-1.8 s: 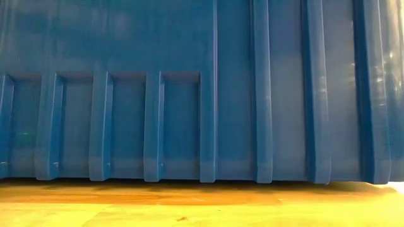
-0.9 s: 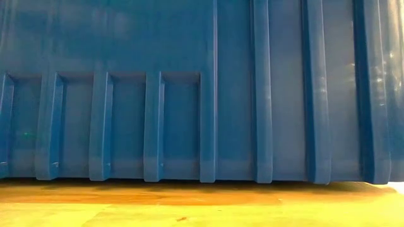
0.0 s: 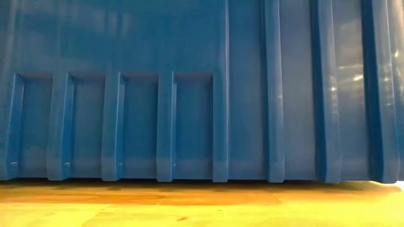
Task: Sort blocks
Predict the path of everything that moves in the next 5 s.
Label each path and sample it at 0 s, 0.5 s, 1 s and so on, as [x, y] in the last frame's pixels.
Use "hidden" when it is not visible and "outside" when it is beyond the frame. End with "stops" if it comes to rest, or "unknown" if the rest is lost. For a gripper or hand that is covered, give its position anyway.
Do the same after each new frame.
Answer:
blue plastic bin: [203, 90] [203, 90] [204, 90] [206, 92] [209, 92] stops

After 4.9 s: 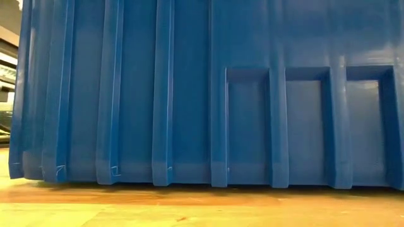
blue plastic bin: [212, 93] [212, 93] [205, 94] [201, 93] [203, 92] [202, 93] [202, 93] [198, 97] [193, 100] [189, 101] [189, 100]

